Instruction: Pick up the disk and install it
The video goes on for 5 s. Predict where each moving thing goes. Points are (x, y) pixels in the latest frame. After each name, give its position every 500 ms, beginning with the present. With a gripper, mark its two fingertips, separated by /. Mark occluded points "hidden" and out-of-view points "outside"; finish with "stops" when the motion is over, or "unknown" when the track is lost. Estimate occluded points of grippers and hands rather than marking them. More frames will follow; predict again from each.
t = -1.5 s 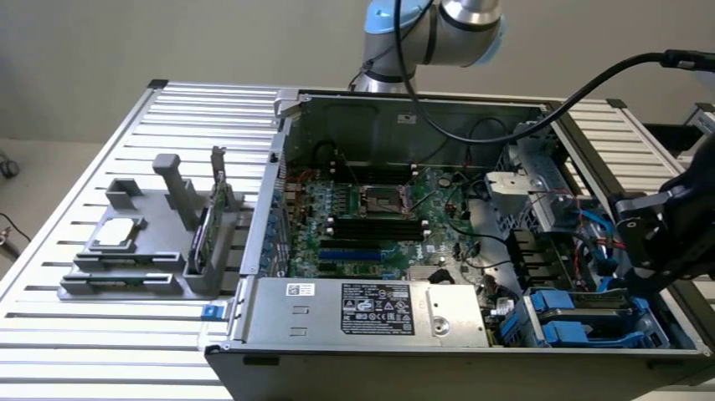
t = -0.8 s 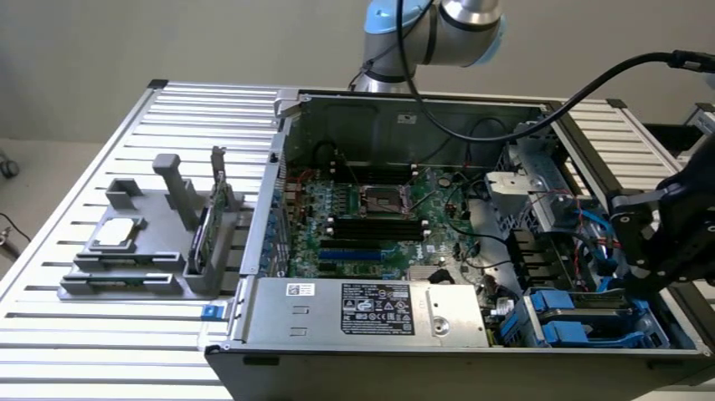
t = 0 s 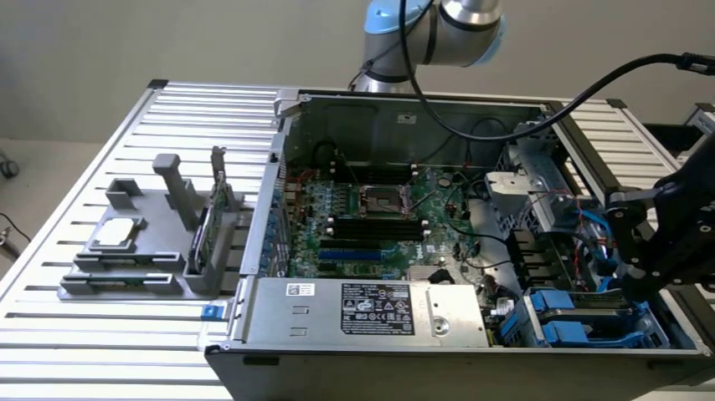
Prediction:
gripper: (640, 290)/(640, 289) (640, 291)/(639, 290) (639, 292)/(638, 291) (638, 293)/(637, 292) (637, 294)/(636, 293) (636, 294)/(635, 294) (634, 294)/(634, 293) (632, 288)/(631, 287) (629, 278)/(628, 278) (628, 270)/(628, 270) (633, 265)/(632, 264)

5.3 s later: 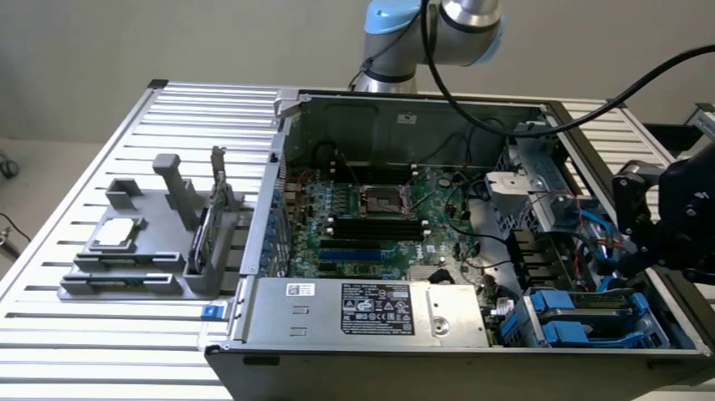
gripper: (634, 265)/(634, 264) (633, 267)/(633, 267) (632, 271)/(631, 270) (633, 274)/(632, 273) (637, 280)/(628, 273) (643, 287)/(623, 270) stops

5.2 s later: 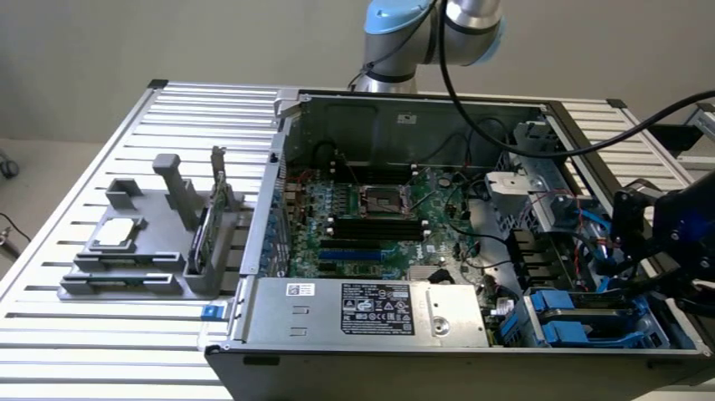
gripper: (642, 289)/(623, 271) (641, 289)/(624, 271) (635, 283)/(630, 277) (635, 282)/(630, 277) (635, 278)/(630, 273) (633, 277)/(628, 271) (630, 277)/(625, 271) (622, 279)/(617, 273) stops

